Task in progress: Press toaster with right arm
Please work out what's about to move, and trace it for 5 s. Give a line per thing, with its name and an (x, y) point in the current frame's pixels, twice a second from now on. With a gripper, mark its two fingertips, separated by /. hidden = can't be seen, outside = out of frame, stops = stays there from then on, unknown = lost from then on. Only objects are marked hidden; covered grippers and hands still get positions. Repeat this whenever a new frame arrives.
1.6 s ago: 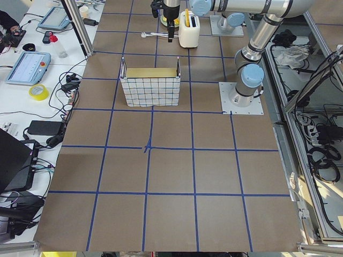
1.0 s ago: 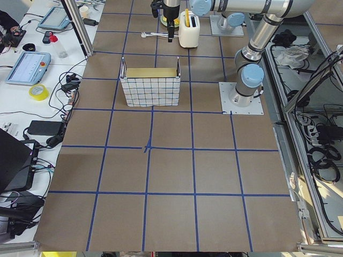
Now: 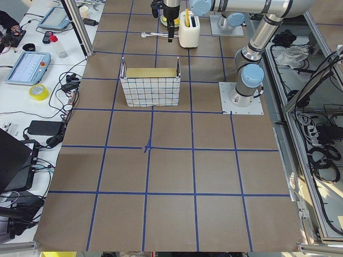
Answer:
robot's right gripper: outside outside outside outside outside outside outside outside (192, 2)/(192, 2) (195, 4)/(195, 5) (196, 6)/(196, 6)

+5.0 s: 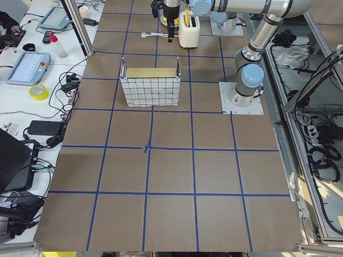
robot's right gripper: (196, 6)/(196, 6) (197, 7)/(197, 7) (196, 9)/(196, 9) (196, 7)/(196, 7) (195, 7)/(195, 7) (195, 8)/(195, 8) (194, 8)/(194, 8) (193, 9)/(193, 9) (193, 12)/(193, 12) stops

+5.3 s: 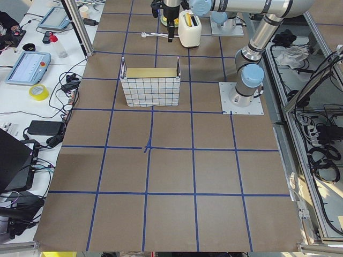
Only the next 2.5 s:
robot's right gripper: (193, 11)/(193, 11) outside outside outside outside outside

